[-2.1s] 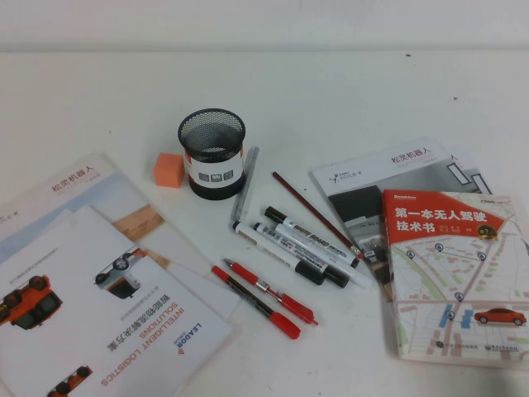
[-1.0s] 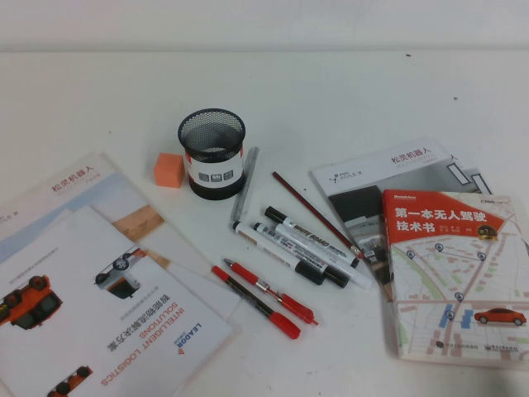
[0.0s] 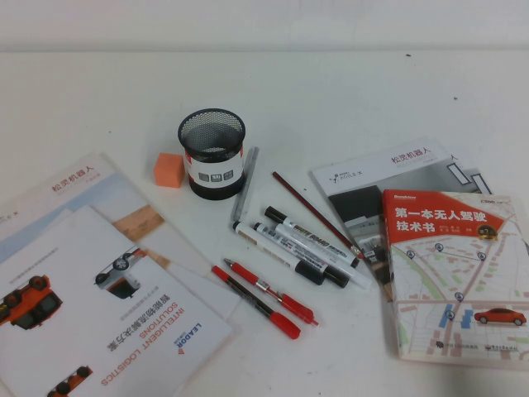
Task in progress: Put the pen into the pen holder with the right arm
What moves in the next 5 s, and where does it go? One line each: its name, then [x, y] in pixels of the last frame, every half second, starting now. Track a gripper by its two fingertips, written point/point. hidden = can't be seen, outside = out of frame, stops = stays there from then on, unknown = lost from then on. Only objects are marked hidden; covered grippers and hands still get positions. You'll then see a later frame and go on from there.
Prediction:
black marker pen with red cap: [255, 302] [255, 302] [255, 302] [255, 302] [255, 302] [255, 300] [254, 297] [252, 293] [239, 223] [222, 136] [209, 73]
black robot gripper: outside outside outside [449, 280]/[444, 264] [342, 280]/[348, 265] [284, 296]/[305, 279] [268, 298]/[284, 285] [253, 301]/[262, 291] [235, 233]/[243, 224] [216, 148]/[225, 139] [208, 83]/[216, 73]

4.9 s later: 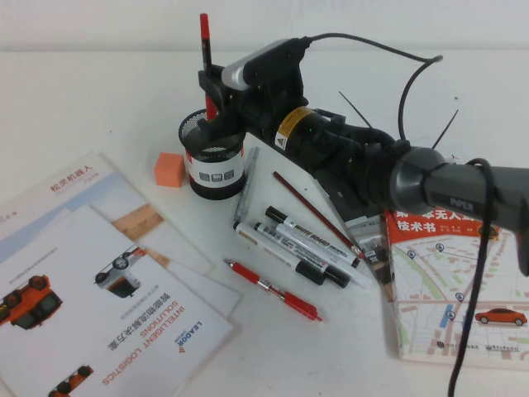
black marker pen with red cap: [208, 67] [211, 97] [214, 126] [215, 132] stops
black robot gripper: [202, 80]/[211, 70] [231, 94]/[239, 84] [261, 108]/[268, 97] [340, 161]/[348, 150] [377, 268]/[383, 253] [428, 237]/[440, 225] outside outside outside outside outside

